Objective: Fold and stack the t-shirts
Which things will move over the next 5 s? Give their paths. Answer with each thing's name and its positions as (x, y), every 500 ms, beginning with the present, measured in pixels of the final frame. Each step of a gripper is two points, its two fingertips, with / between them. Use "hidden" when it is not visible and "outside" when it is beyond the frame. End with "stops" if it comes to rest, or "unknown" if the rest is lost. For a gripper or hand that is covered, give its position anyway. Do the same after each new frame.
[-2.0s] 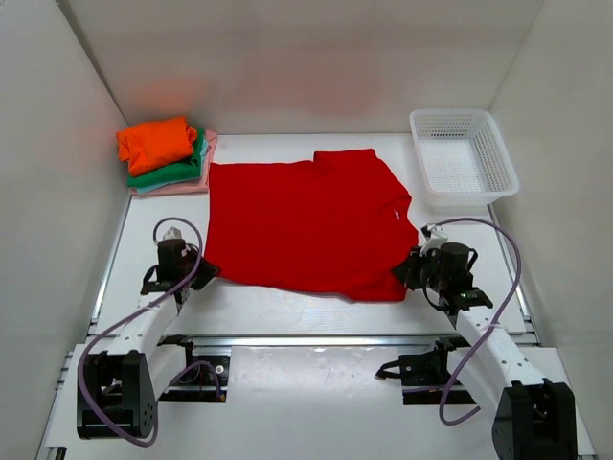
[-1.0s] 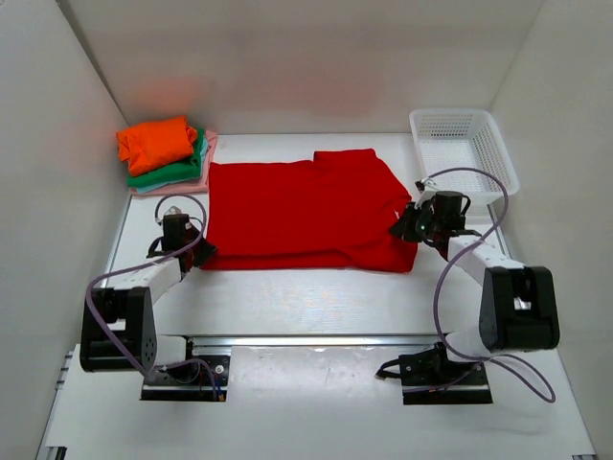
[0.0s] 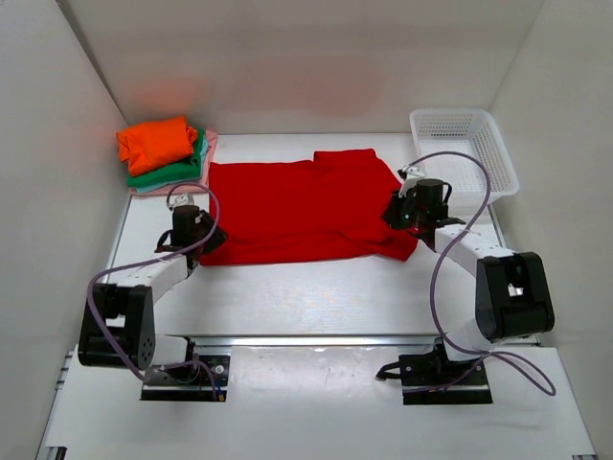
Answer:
red t-shirt: (306, 209) (309, 221) (310, 246) (310, 259) (310, 259) (310, 259) (310, 259) (310, 259) (310, 261) (310, 271) (309, 276)
robot's left gripper: (220, 237)/(225, 234) (236, 250)/(238, 249) (224, 290)/(227, 289) (201, 233)/(208, 230) (197, 208)/(204, 205) (206, 207)/(206, 207) (212, 206)/(212, 206) (210, 208)/(210, 208) (204, 222)/(204, 222) (200, 234)/(200, 234) (199, 250)/(199, 250)
robot's right gripper: (382, 216)/(384, 216) (374, 251)/(377, 252) (383, 292)/(386, 293) (379, 216)/(383, 216) (374, 186)/(382, 187) (377, 186)/(386, 187) (370, 193)/(372, 194) (372, 189)/(373, 189) (377, 209)/(379, 208) (388, 219)/(390, 219) (392, 242)/(394, 242)

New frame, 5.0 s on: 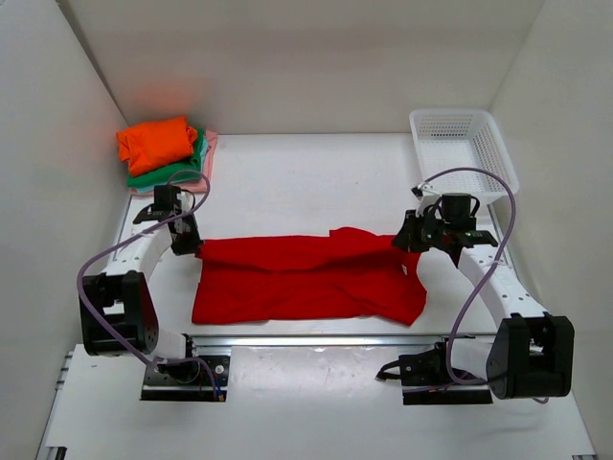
red t-shirt: (309, 276) (309, 278) (309, 278) (309, 279) (309, 279) (300, 252) (293, 246) (293, 246) (298, 246) (314, 246) (315, 248)
robot's left gripper: (199, 250)/(199, 250) (200, 258)/(200, 258) (198, 261)/(198, 261) (189, 264)/(200, 261) (229, 271)/(230, 271) (247, 273)/(247, 273) (274, 291)/(274, 291) (254, 296)/(254, 296) (264, 307)/(264, 307) (282, 304)/(282, 304) (281, 315)/(281, 315)
robot's right gripper: (392, 242)/(394, 242) (396, 255)/(398, 254) (402, 254)/(404, 254) (399, 262)/(410, 261) (389, 275)/(392, 275) (355, 205)/(357, 205) (337, 173)/(339, 172) (302, 250)/(304, 249) (304, 290)/(306, 289) (341, 277)/(342, 276) (333, 315)/(335, 314)

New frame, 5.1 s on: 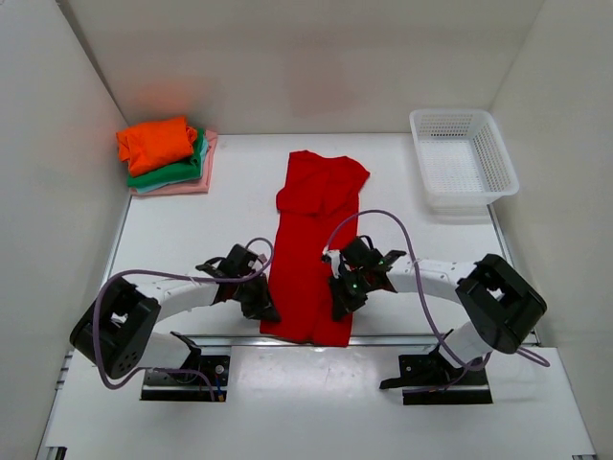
robot's left gripper: (280, 318)/(280, 318) (284, 317)/(284, 317) (262, 211)/(264, 210) (265, 211)/(272, 207) (277, 203)/(282, 199) (281, 189)/(281, 189) (315, 171)/(315, 171) (343, 187)/(343, 187) (327, 184)/(327, 184) (296, 208)/(300, 205) (277, 218)/(283, 215)
robot's right gripper: (334, 317)/(335, 316) (345, 311)/(347, 310) (316, 228)/(319, 227) (338, 224)/(341, 222) (350, 221)/(353, 220) (349, 224)/(351, 223) (350, 228)/(352, 227) (352, 230)/(354, 230) (354, 236)/(356, 235) (352, 237)/(354, 236) (348, 254)/(354, 253)

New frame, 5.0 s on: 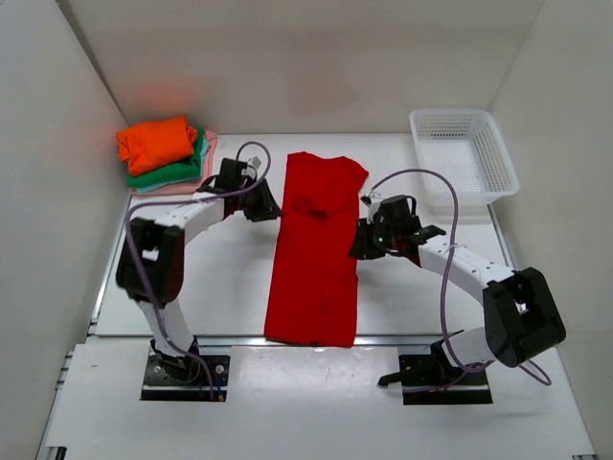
red t-shirt: (316, 250) (316, 250) (316, 250) (318, 235) (320, 218) (319, 215) stops
robot's left gripper: (277, 218)/(283, 215) (257, 296)/(269, 295) (263, 323)/(275, 323) (275, 327)/(275, 327) (287, 243)/(287, 243) (285, 227)/(285, 227) (285, 200)/(294, 195) (269, 252)/(281, 247) (269, 242)/(279, 237) (283, 201)/(288, 199) (293, 204)/(298, 203)
robot's right gripper: (348, 254)/(354, 253) (345, 315)/(360, 314) (346, 337)/(362, 338) (342, 331)/(344, 331) (343, 243)/(345, 244) (351, 239)/(353, 240) (356, 217)/(362, 220) (351, 242)/(365, 246) (357, 254)/(370, 260) (364, 229)/(375, 232) (361, 215)/(371, 218)

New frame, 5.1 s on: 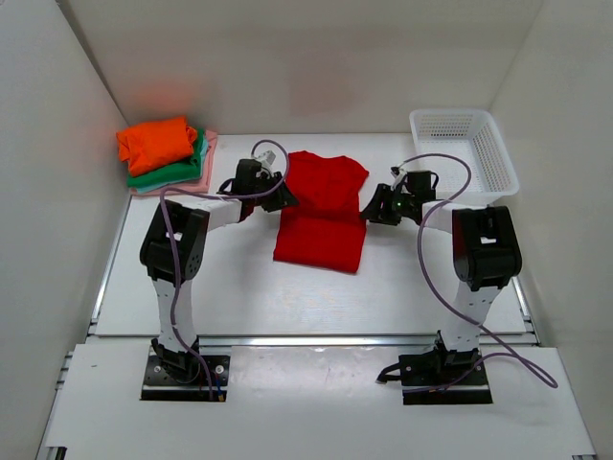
red t-shirt: (321, 212) (321, 212) (321, 212) (320, 212) (320, 210) (320, 210) (320, 210) (321, 210) (308, 249) (311, 240) (312, 213)
robot's left gripper: (293, 204)/(298, 203) (298, 205)/(298, 205) (290, 199)/(290, 199) (282, 196)/(282, 196) (285, 181)/(285, 181) (265, 230)/(272, 228) (267, 255)/(278, 252) (281, 251)/(281, 251) (278, 302)/(278, 302) (275, 268)/(275, 268) (276, 187)/(276, 187)
robot's right gripper: (361, 216)/(370, 219) (361, 217)/(363, 218) (360, 204)/(362, 204) (357, 207)/(359, 207) (356, 192)/(359, 193) (355, 234)/(365, 237) (355, 262)/(365, 267) (348, 261)/(350, 262) (347, 301)/(349, 302) (355, 273)/(357, 274) (349, 188)/(351, 189)

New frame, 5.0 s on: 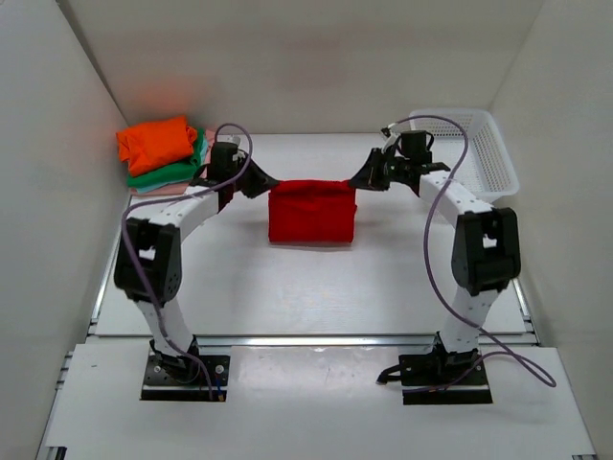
red t-shirt: (312, 211) (310, 209) (310, 209) (310, 209) (313, 210) (292, 199) (255, 173) (221, 144) (181, 128) (171, 120) (173, 134)
robot's left gripper: (276, 184)/(276, 184) (256, 197)/(270, 180) (261, 199)/(277, 191) (259, 217)/(280, 211) (278, 216)/(292, 217) (270, 208)/(270, 208) (214, 161)/(214, 161) (203, 128)/(203, 128) (151, 108)/(151, 108) (146, 108)/(146, 108) (153, 127)/(153, 127)
robot's right gripper: (348, 184)/(350, 185) (351, 168)/(363, 173) (367, 189)/(381, 193) (384, 192)/(400, 196) (397, 192)/(412, 197) (406, 165)/(421, 171) (396, 163)/(410, 167) (392, 183)/(404, 186) (383, 190)/(394, 193) (372, 189)/(383, 192) (359, 185)/(370, 188)

